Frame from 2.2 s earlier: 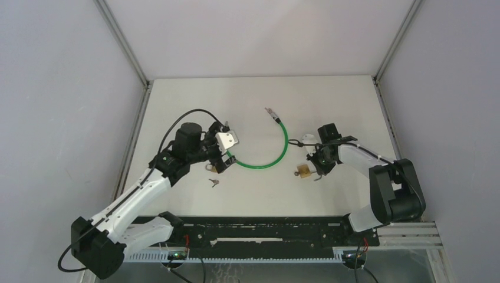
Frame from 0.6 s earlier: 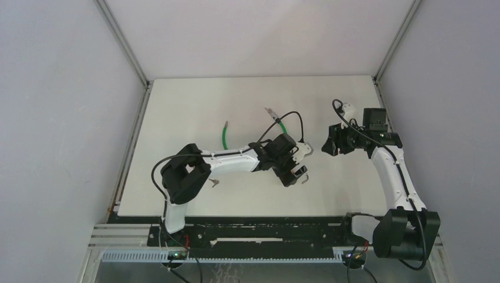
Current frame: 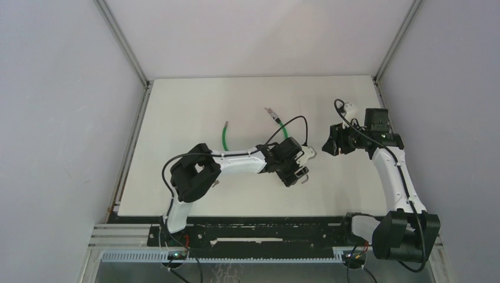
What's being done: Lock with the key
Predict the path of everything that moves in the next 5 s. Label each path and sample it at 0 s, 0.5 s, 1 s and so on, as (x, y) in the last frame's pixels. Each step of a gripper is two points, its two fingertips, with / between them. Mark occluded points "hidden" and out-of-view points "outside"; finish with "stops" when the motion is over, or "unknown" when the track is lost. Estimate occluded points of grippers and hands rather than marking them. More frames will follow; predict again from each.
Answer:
large brass padlock: (294, 177) (294, 177) (292, 169) (285, 152) (276, 153) (268, 154) (268, 155) (268, 156) (270, 156) (273, 156) (275, 156)
robot's left gripper: (286, 170)/(295, 183) (287, 172)/(292, 181) (283, 170)/(288, 180) (273, 145)/(277, 155) (262, 146)/(265, 158) (260, 148)/(261, 160) (260, 150)/(262, 161) (260, 150)/(262, 162) (261, 151)/(263, 163) (259, 139)/(261, 162) (262, 139)/(263, 160)
robot's right gripper: (324, 148)/(334, 144) (323, 148)/(333, 144) (327, 146)/(337, 143) (306, 152)/(313, 143) (284, 158)/(286, 146) (276, 163)/(276, 154) (275, 165)/(275, 159) (275, 164)/(275, 163) (275, 164)/(275, 164) (283, 160)/(283, 160) (283, 157)/(283, 157)

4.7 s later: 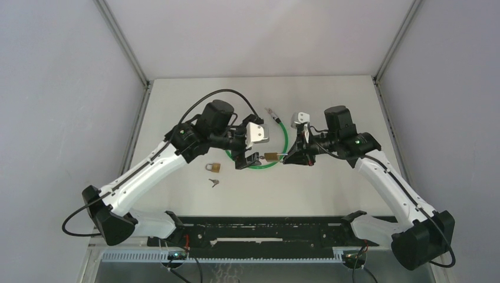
robot's left gripper: (259, 138)/(261, 162) (267, 142)/(267, 158) (273, 155)/(272, 160) (274, 154)/(274, 162) (274, 157)/(274, 161) (275, 159)/(275, 163) (275, 161)/(275, 165) (275, 162)/(275, 165) (274, 163)/(275, 167) (272, 164)/(272, 167) (269, 165)/(271, 168)

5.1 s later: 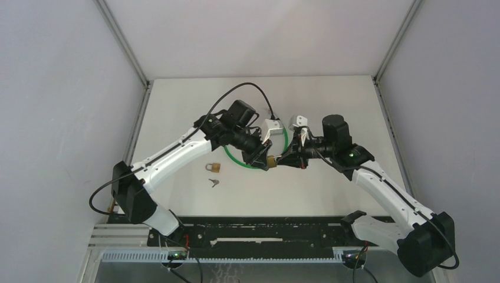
large brass padlock: (273, 161) (275, 158) (280, 153) (282, 154) (281, 156) (281, 157) (280, 158) (280, 157) (279, 150) (278, 146) (275, 147)
robot's left gripper: (268, 165)/(269, 168) (269, 163)/(270, 166) (275, 157)/(275, 160) (275, 157)/(275, 161) (275, 159)/(275, 162) (276, 161)/(276, 164) (275, 162)/(275, 165) (276, 162)/(276, 165) (276, 155)/(276, 158) (274, 151)/(275, 154) (270, 151)/(271, 154)
robot's right gripper: (275, 161)/(275, 161) (275, 159)/(275, 159) (284, 158)/(287, 147) (291, 158)/(294, 146) (291, 155)/(291, 155) (290, 155)/(290, 155) (288, 156)/(288, 156) (286, 154)/(286, 154) (285, 147)/(285, 147) (284, 143)/(284, 143) (280, 144)/(280, 144)

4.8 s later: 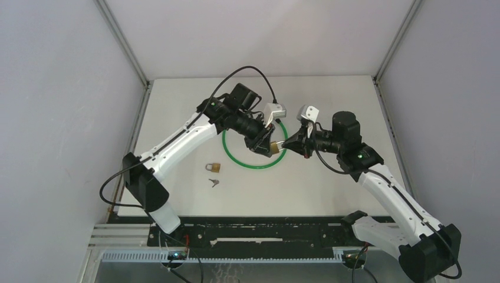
large brass padlock: (277, 147) (271, 147) (265, 155) (265, 156) (265, 156) (264, 154) (266, 152) (271, 138) (274, 136) (276, 131) (276, 129)
robot's left gripper: (271, 152)/(272, 155) (266, 151)/(267, 153) (258, 157)/(259, 160) (259, 157)/(260, 160) (259, 157)/(260, 161) (258, 156)/(258, 160) (263, 153)/(262, 157) (269, 137)/(269, 141) (274, 137)/(274, 140) (276, 130)/(276, 133) (277, 129)/(277, 131)
robot's right gripper: (281, 144)/(281, 144) (275, 144)/(275, 144) (268, 157)/(268, 157) (269, 157)/(269, 157) (269, 158)/(269, 158) (267, 160)/(267, 160) (271, 157)/(271, 157) (277, 142)/(277, 142) (281, 139)/(281, 139) (281, 135)/(281, 135) (279, 132)/(279, 132)

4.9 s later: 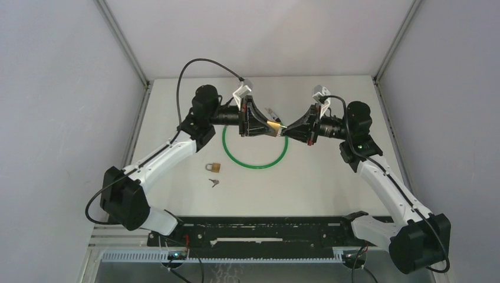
large brass padlock: (276, 128) (279, 131) (283, 137) (286, 140) (286, 140) (285, 142) (285, 148) (287, 156) (287, 160) (287, 161) (294, 158)
robot's left gripper: (277, 128)/(277, 131) (278, 128)/(278, 130) (283, 140)/(284, 143) (284, 139)/(284, 141) (284, 138)/(284, 141) (284, 141)/(284, 144) (283, 144)/(283, 147) (272, 136)/(272, 156) (272, 152)/(270, 162) (276, 159)/(276, 162) (275, 157)/(275, 157)
robot's right gripper: (279, 132)/(279, 132) (280, 130)/(280, 130) (284, 140)/(288, 123) (287, 154)/(291, 136) (285, 155)/(287, 143) (284, 150)/(286, 142) (286, 151)/(286, 151) (290, 162)/(290, 162) (289, 166)/(289, 166) (289, 166)/(289, 166) (293, 163)/(293, 163)

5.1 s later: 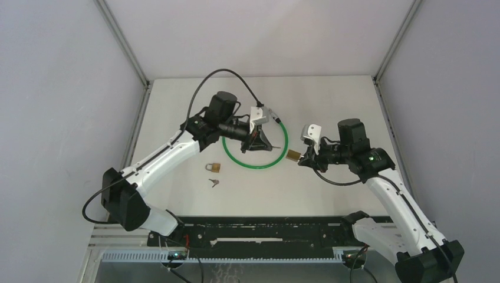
large brass padlock: (297, 157) (308, 149) (310, 143) (312, 140) stops
single metal key: (275, 147) (276, 136) (285, 151) (291, 165) (292, 167) (296, 166) (301, 161) (299, 160) (299, 160) (315, 153) (329, 152)
robot's left gripper: (272, 149)/(272, 149) (273, 138)/(273, 138) (283, 154)/(283, 154) (288, 166)/(288, 166) (289, 169)/(289, 169) (293, 168)/(293, 168) (299, 160)/(299, 160) (297, 162)/(297, 162) (296, 160)/(296, 162) (278, 141)/(283, 156) (250, 121)/(261, 141)
robot's right gripper: (299, 161)/(299, 161) (312, 156)/(312, 156) (313, 148)/(313, 148) (313, 146)/(315, 146) (318, 146)/(323, 148) (326, 143)/(331, 144) (311, 158)/(312, 151) (299, 163)/(301, 156) (298, 160)/(298, 160) (324, 151)/(324, 151) (333, 155)/(333, 155)

